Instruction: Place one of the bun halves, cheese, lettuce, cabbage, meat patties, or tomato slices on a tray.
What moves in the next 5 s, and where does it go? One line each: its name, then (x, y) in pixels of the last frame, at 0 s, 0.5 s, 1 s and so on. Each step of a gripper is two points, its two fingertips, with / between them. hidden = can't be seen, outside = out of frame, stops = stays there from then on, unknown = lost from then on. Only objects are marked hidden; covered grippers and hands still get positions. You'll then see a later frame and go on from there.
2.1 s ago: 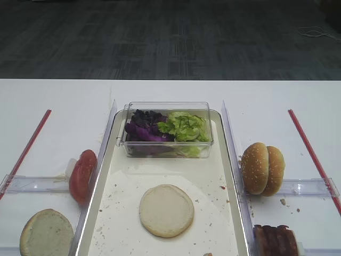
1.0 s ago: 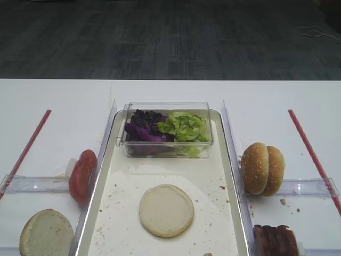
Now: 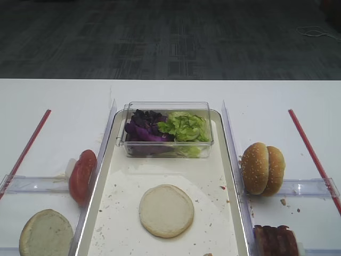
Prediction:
green lettuce leaf: (184, 124) (184, 124) (184, 124) (184, 124) (184, 124) (185, 125) (185, 126) (186, 127) (186, 119) (186, 97) (188, 83)
black robot gripper: outside outside outside (246, 110)/(286, 108) (187, 120)/(224, 112) (170, 124)/(203, 116) (176, 128)/(197, 122) (181, 133)/(191, 129) (184, 125)/(188, 123) (183, 99)/(187, 98) (185, 82)/(188, 80)

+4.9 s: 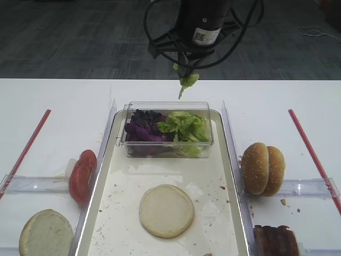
green lettuce leaf: (186, 79) (201, 102) (216, 125) (200, 150) (175, 176) (168, 188) (167, 196) (166, 204) stops
black robot gripper: (182, 78)/(186, 76) (197, 101)/(201, 99) (212, 124)/(216, 122) (196, 150)/(201, 148) (172, 177)/(176, 175) (160, 188)/(174, 177) (152, 194)/(179, 171) (144, 199)/(184, 166) (128, 143)/(176, 114) (228, 94)/(274, 83) (293, 88)/(339, 85)

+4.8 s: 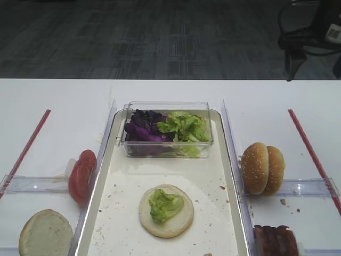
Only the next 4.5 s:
black robot gripper: (289, 81)/(338, 78) (299, 99)/(340, 97) outside outside outside outside outside outside outside outside

